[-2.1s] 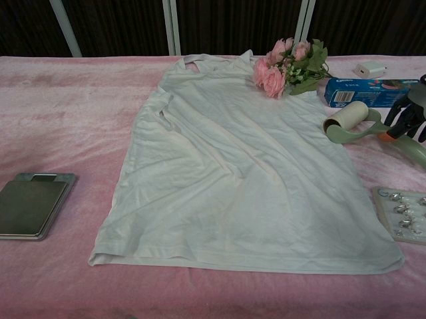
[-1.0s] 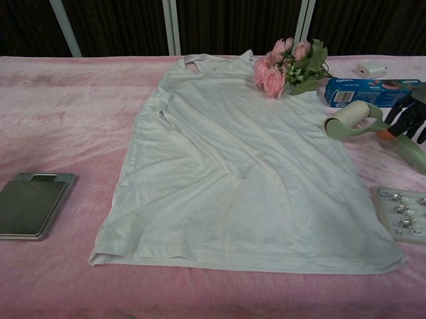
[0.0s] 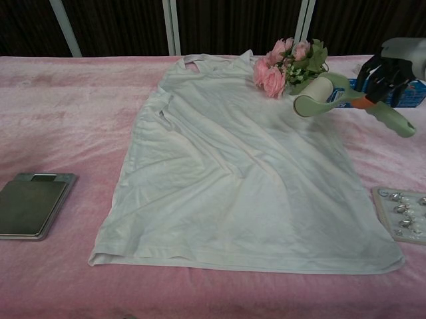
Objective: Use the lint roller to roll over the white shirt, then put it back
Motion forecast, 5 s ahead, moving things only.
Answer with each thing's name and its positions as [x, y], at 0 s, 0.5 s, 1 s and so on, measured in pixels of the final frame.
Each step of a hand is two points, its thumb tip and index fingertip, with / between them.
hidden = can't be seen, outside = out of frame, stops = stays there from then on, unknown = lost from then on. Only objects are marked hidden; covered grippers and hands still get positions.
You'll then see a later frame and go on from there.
green lint roller: [347, 102] [302, 114] [287, 128] [267, 131] [243, 132] [258, 136] [291, 143] [330, 148] [356, 153] [328, 147] [285, 146]
right robot hand: [353, 103]/[356, 93] [307, 115]/[308, 104] [292, 128]/[293, 116] [271, 131]/[272, 119] [247, 131]/[249, 119] [264, 135]/[264, 123] [298, 143]/[298, 131] [336, 148]/[335, 136] [363, 153]/[361, 141] [331, 146]/[329, 133] [289, 144]/[288, 132]

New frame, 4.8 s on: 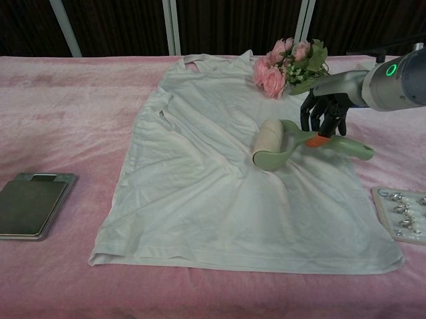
green lint roller: [303, 146] [257, 146] [230, 146] [242, 144] [292, 148] [335, 148] [365, 131] [390, 113] [406, 118] [405, 129] [404, 135]
right robot hand: [307, 143]/[306, 131] [263, 146]/[262, 134] [237, 146]/[236, 133] [248, 143]/[247, 131] [298, 148]/[296, 135] [341, 148]/[338, 136] [372, 132]/[370, 120] [401, 117]/[399, 103] [415, 122]/[414, 108] [416, 134]/[403, 108] [419, 142]/[400, 105]

